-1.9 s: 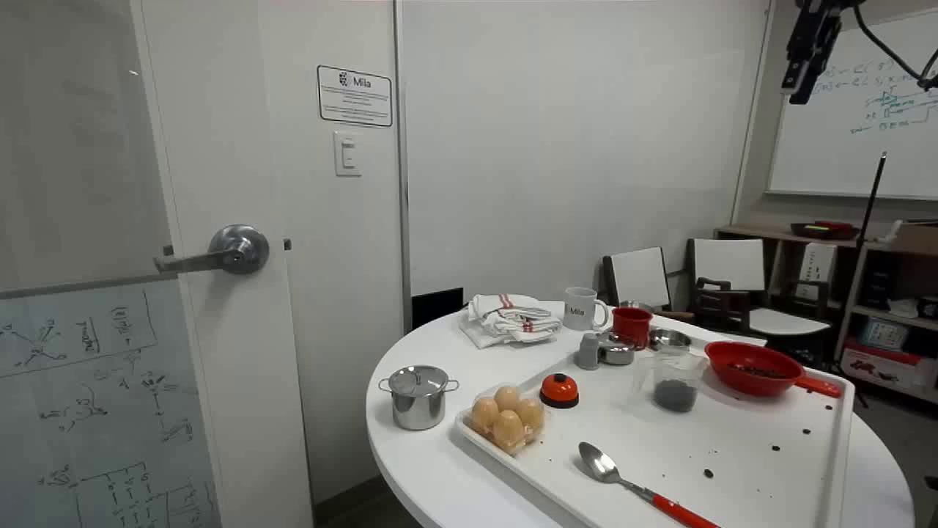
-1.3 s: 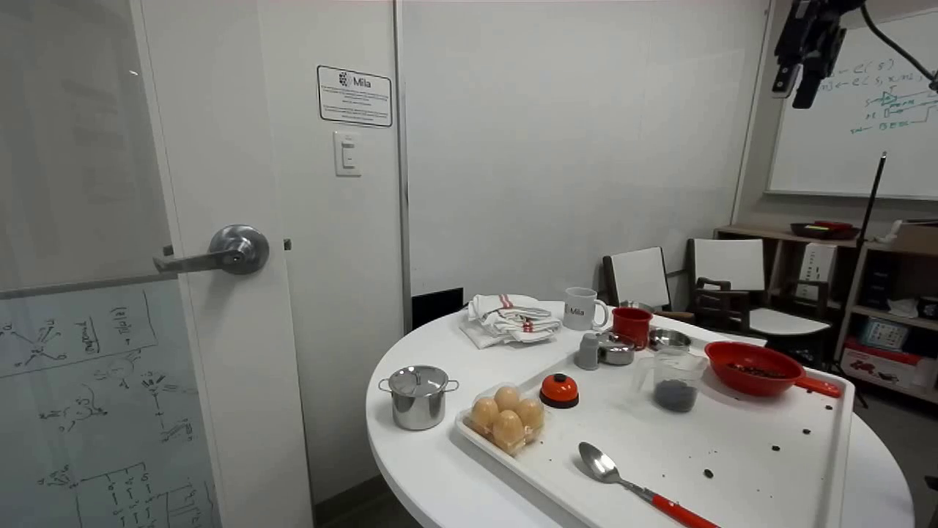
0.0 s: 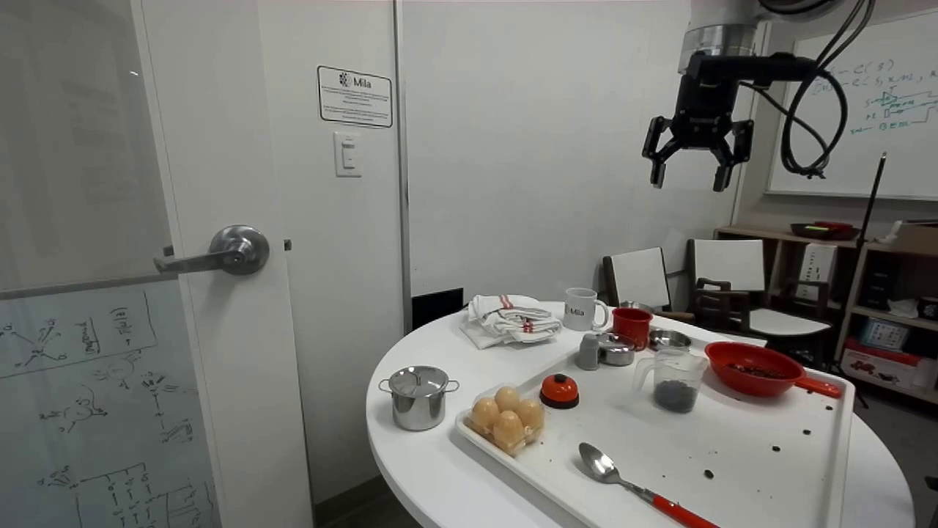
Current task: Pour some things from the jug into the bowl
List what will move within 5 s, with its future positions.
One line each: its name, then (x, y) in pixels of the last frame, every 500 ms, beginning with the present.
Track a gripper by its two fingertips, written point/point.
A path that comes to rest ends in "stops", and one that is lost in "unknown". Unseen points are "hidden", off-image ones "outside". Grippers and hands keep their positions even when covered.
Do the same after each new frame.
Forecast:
gripper: (714, 191)/(658, 188) (717, 209)/(654, 208) (714, 259)/(652, 256) (709, 293)/(659, 282) (695, 305)/(652, 293) (669, 325)/(638, 311) (667, 338)/(640, 321) (672, 355)/(645, 337) (676, 384)/(640, 367) (664, 373)/(630, 356) (665, 360)/(634, 344)

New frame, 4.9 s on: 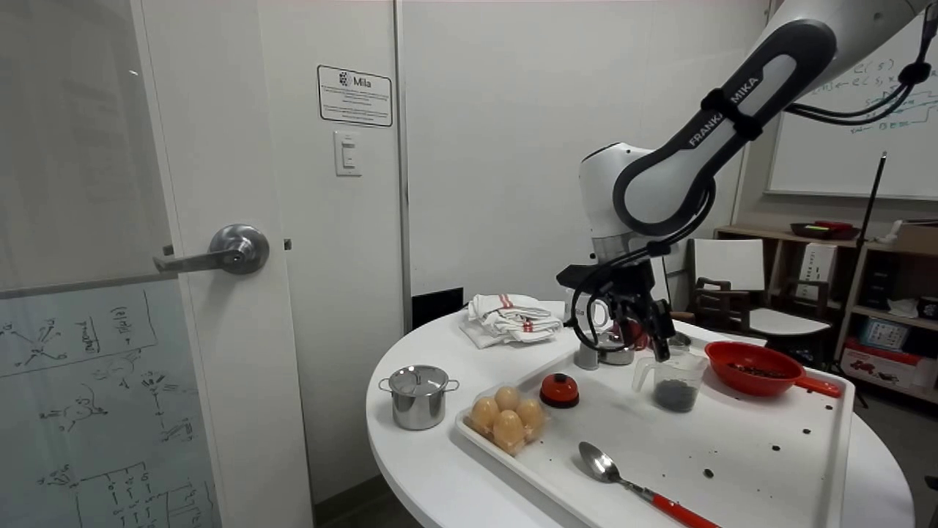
clear plastic jug: (674, 380) (674, 380) (675, 380) (677, 381) (677, 381) (679, 382) (682, 373) (683, 348) (703, 338) (730, 334) (762, 340)
gripper: (662, 360)/(630, 344) (674, 362)/(644, 347) (669, 368)/(652, 359) (673, 370)/(650, 359) (684, 379)/(643, 367) (677, 383)/(655, 377) (669, 379)/(657, 376) (669, 345)/(656, 343) (696, 312)/(681, 314) (729, 307)/(714, 309) (765, 309)/(750, 310)

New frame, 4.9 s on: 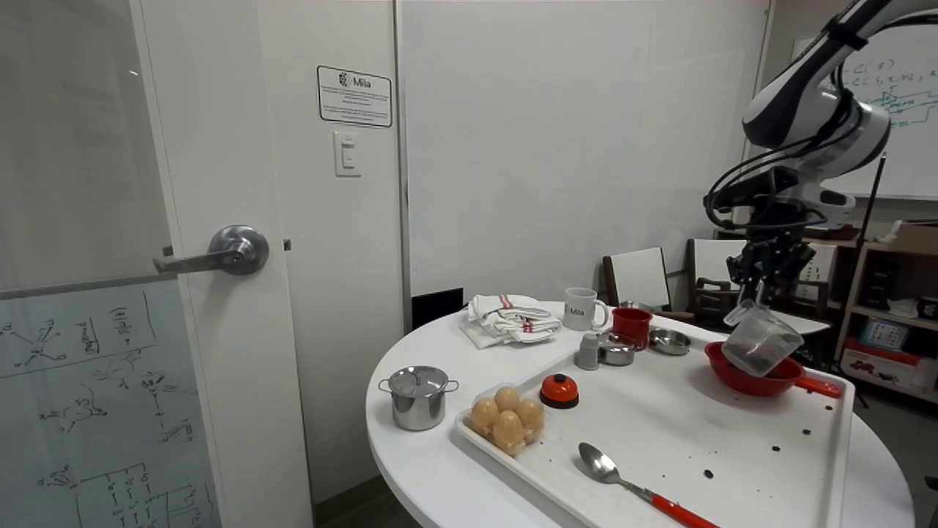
clear plastic jug: (761, 340) (774, 339) (767, 328) (754, 315) (742, 301) (746, 308) (753, 319) (759, 329) (752, 324) (750, 319) (752, 315)
gripper: (762, 310)/(747, 310) (782, 310)/(766, 309) (767, 296)/(749, 295) (763, 290)/(745, 290) (752, 274)/(733, 275) (764, 254)/(748, 258) (772, 280)/(755, 283) (785, 299)/(766, 299) (787, 301)/(768, 298) (783, 292)/(765, 290) (788, 291)/(769, 288)

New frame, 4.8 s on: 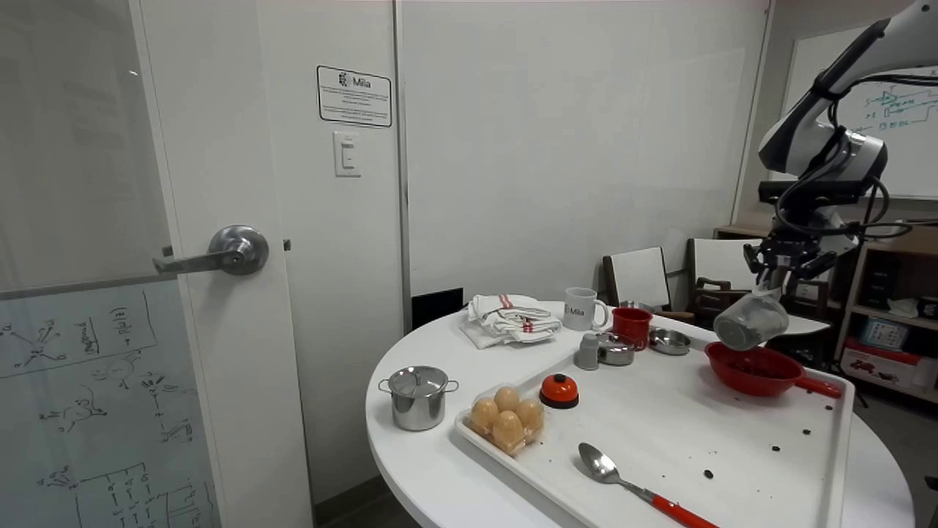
clear plastic jug: (752, 320) (752, 309) (752, 298) (749, 290) (752, 282) (751, 283) (745, 293) (740, 308) (729, 322) (719, 335) (724, 352)
gripper: (786, 293)/(767, 291) (789, 282)/(771, 280) (787, 272)/(770, 270) (786, 264)/(769, 262) (792, 253)/(774, 252) (791, 252)/(774, 251) (778, 264)/(761, 262) (771, 277)/(754, 276) (745, 284)/(728, 284) (718, 315)/(701, 314) (732, 343)/(716, 342)

